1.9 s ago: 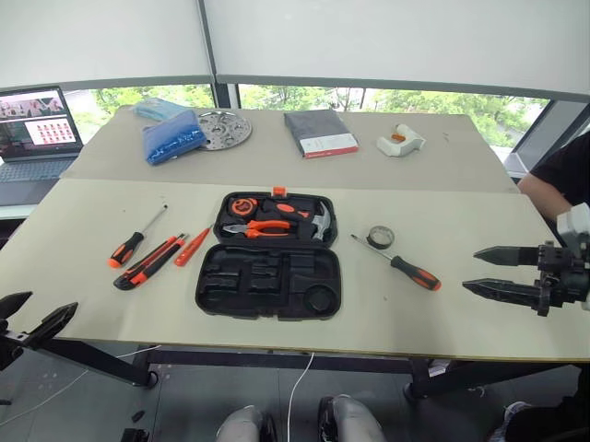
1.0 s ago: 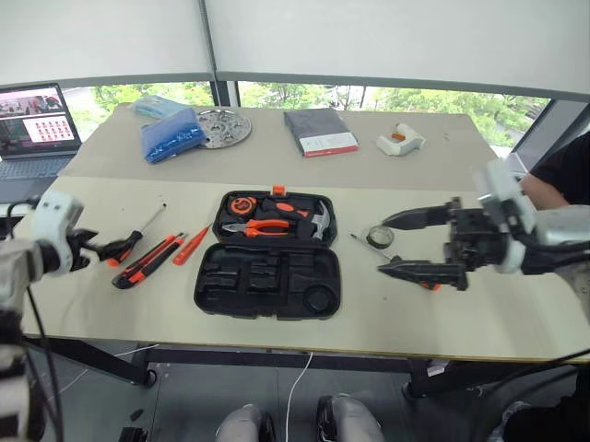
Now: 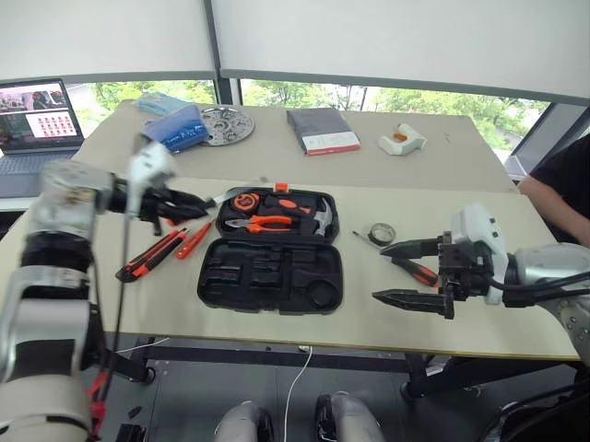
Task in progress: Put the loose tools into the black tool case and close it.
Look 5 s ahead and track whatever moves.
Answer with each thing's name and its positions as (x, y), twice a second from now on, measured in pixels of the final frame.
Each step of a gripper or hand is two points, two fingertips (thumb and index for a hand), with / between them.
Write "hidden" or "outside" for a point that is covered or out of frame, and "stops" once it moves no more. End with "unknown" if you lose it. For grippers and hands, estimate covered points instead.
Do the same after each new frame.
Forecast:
black and orange screwdriver: (196, 207) (254, 248) (260, 247) (261, 248) (264, 250) (263, 250) stops
black and orange screwdriver: (403, 262) (398, 261) (402, 261) (402, 261) (402, 261) (401, 261) (401, 262) (371, 236) (305, 248) (291, 259) (291, 261)
left gripper: (206, 202)/(208, 213) (251, 246)/(251, 256) (254, 241)/(251, 257) (263, 228)/(262, 245) (273, 243)/(270, 253) (286, 234)/(282, 258) (299, 225)/(295, 263) (267, 231)/(267, 270) (225, 231)/(234, 269) (217, 225)/(228, 262) (219, 221)/(229, 257)
right gripper: (380, 252)/(372, 295) (384, 251)/(369, 288) (358, 239)/(345, 281) (343, 239)/(330, 278) (344, 240)/(329, 276) (384, 248)/(364, 275) (424, 256)/(400, 274) (375, 234)/(369, 248) (312, 242)/(312, 256) (299, 255)/(297, 266) (291, 247)/(285, 269)

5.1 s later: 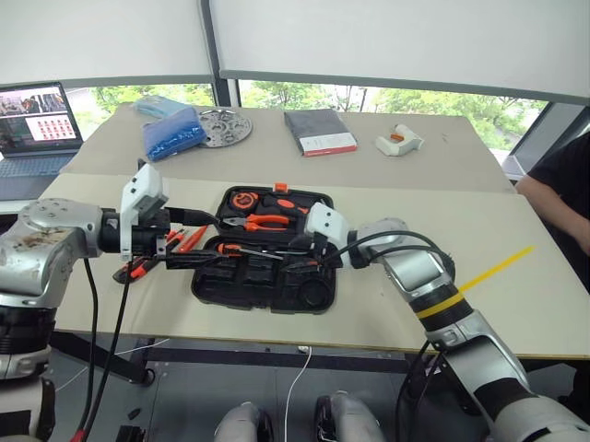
black and orange screwdriver: (291, 261) (285, 263) (281, 264) (280, 265) (292, 263) (285, 265) (290, 264) stops
left gripper: (219, 221)/(230, 257) (214, 233)/(225, 271) (212, 238)/(225, 275) (158, 262)/(178, 291) (93, 285)/(126, 305) (160, 256)/(181, 269) (185, 242)/(202, 251) (192, 242)/(210, 252) (193, 244)/(210, 255) (192, 239)/(208, 249) (203, 234)/(215, 242)
right gripper: (289, 244)/(282, 269) (280, 258)/(281, 263) (276, 261)/(277, 266) (284, 218)/(279, 235) (294, 220)/(284, 260) (303, 223)/(289, 262) (310, 224)/(293, 262) (315, 227)/(298, 266) stops

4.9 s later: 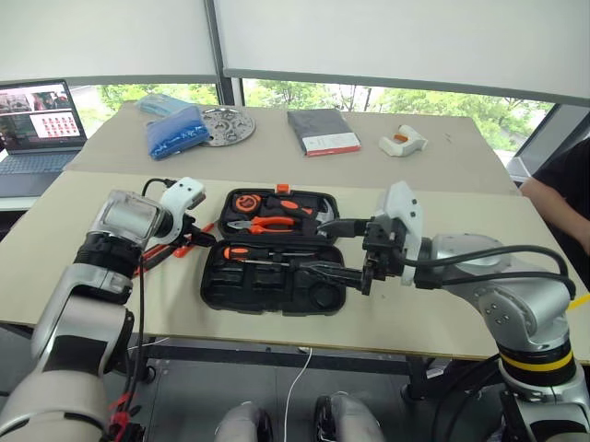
orange voltage tester pen: (195, 240) (195, 244) (177, 228) (239, 267) (245, 268) stops
left gripper: (203, 234)/(217, 242) (203, 237)/(207, 242) (181, 218)/(187, 227) (245, 260)/(243, 271) (253, 262)/(251, 273) (257, 262)/(254, 275) (245, 242)/(242, 256) (258, 261)/(255, 266) (202, 268)/(212, 281) (146, 274)/(169, 295) (124, 249)/(150, 274)
right gripper: (317, 227)/(299, 265) (317, 227)/(299, 265) (328, 237)/(313, 277) (323, 256)/(312, 299) (324, 249)/(309, 289) (327, 248)/(311, 286) (330, 259)/(313, 296) (328, 255)/(312, 294) (314, 250)/(302, 290) (301, 244)/(292, 287) (292, 243)/(285, 287)

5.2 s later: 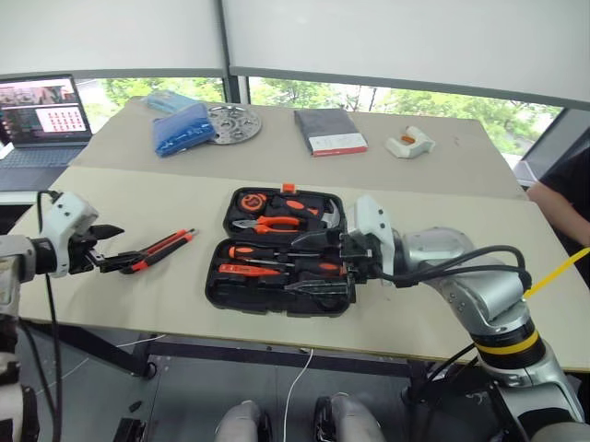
orange and black utility knife: (157, 252) (147, 257) (168, 245) (239, 286) (250, 291) (254, 290) (252, 290) (255, 289) (265, 286) (265, 291) (263, 292)
left gripper: (124, 230)/(149, 255) (147, 246)/(164, 263) (169, 237)/(177, 252) (240, 275)/(237, 303) (253, 276)/(245, 310) (235, 290)/(236, 296) (251, 270)/(246, 304) (250, 277)/(246, 299) (259, 272)/(255, 295) (259, 269)/(253, 302) (265, 280)/(262, 286)
right gripper: (290, 244)/(284, 287) (305, 245)/(293, 288) (314, 250)/(303, 294) (324, 259)/(312, 301) (329, 258)/(315, 299) (330, 259)/(316, 300) (332, 257)/(317, 297) stops
human hand on the left: outside outside outside outside (4, 171)/(18, 172) (13, 175)/(30, 176) (10, 176)/(26, 177) (12, 175)/(28, 176) (14, 174)/(31, 176) (12, 173)/(29, 175) (9, 176)/(26, 178)

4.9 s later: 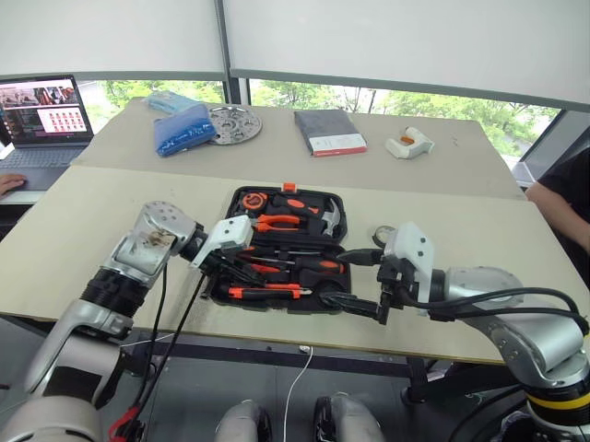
left gripper: (266, 279)/(264, 285) (260, 284)/(256, 289) (260, 284)/(256, 289) (263, 285)/(259, 291) (265, 286)/(262, 292) (264, 289)/(259, 295) (257, 289)/(253, 295) (266, 286)/(263, 292) (260, 296)/(256, 302) (265, 296)/(261, 301) (255, 203)/(262, 240)
right gripper: (336, 257)/(319, 295) (337, 256)/(321, 294) (338, 256)/(321, 294) (338, 257)/(321, 295) (338, 258)/(322, 296) (338, 258)/(322, 295) (339, 258)/(323, 295) (343, 255)/(325, 292) (344, 257)/(326, 293) (342, 264)/(325, 303) (400, 254)/(385, 289)
human hand on the left: (9, 175)/(26, 177) (9, 180)/(27, 182) (11, 180)/(29, 181) (12, 181)/(29, 182) (12, 180)/(29, 182) (9, 185)/(27, 188) (11, 191)/(27, 193) (23, 181)/(41, 183) (13, 181)/(30, 185) (24, 180)/(42, 182) (14, 180)/(32, 182)

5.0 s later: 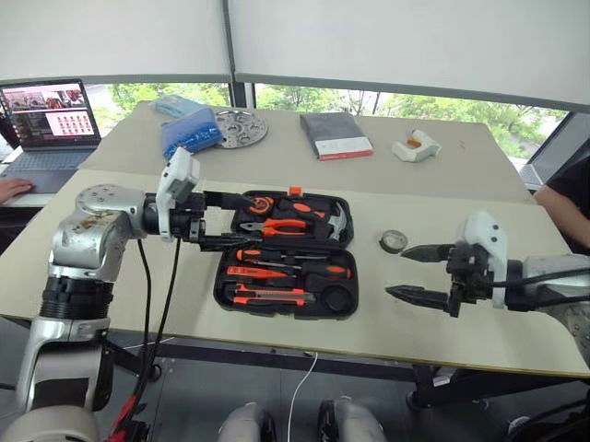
black and orange screwdriver: (277, 256) (272, 255) (272, 255) (271, 255) (273, 255) (275, 254) (281, 258) (289, 264) (297, 270) stops
black and orange screwdriver: (306, 268) (301, 267) (301, 267) (300, 266) (302, 266) (304, 266) (310, 270) (319, 277) (328, 283) stops
orange voltage tester pen: (258, 273) (253, 273) (253, 273) (252, 272) (253, 272) (255, 272) (260, 276) (269, 282) (277, 289) stops
orange and black utility knife: (268, 296) (264, 296) (264, 296) (263, 296) (265, 295) (267, 294) (272, 298) (281, 306) (290, 313) stops
roll of black tape: (393, 241) (386, 239) (377, 236) (336, 285) (336, 290) (335, 295) (342, 301) (352, 310) (362, 318) stops
black tool case: (289, 255) (283, 254) (283, 254) (282, 253) (284, 253) (286, 253) (292, 257) (301, 263) (310, 269) stops
left gripper: (255, 203)/(262, 240) (261, 234)/(261, 276) (262, 239)/(263, 279) (269, 245)/(265, 285) (243, 250)/(241, 273) (217, 254)/(216, 261) (228, 248)/(227, 252) (240, 234)/(239, 238) (253, 220)/(252, 224) (265, 225)/(263, 230) (255, 221)/(254, 227)
right gripper: (400, 254)/(385, 289) (390, 237)/(374, 257) (371, 237)/(364, 242) (331, 289)/(324, 301) (345, 282)/(340, 290) (359, 275)/(357, 279) (365, 265)/(359, 270) (376, 252)/(361, 260) (387, 238)/(364, 251) (368, 232)/(366, 238) (368, 229)/(367, 235)
human hand on the left: (14, 180)/(32, 182) (7, 181)/(24, 185) (3, 173)/(16, 175) (4, 168)/(17, 168) outside outside outside outside outside outside outside

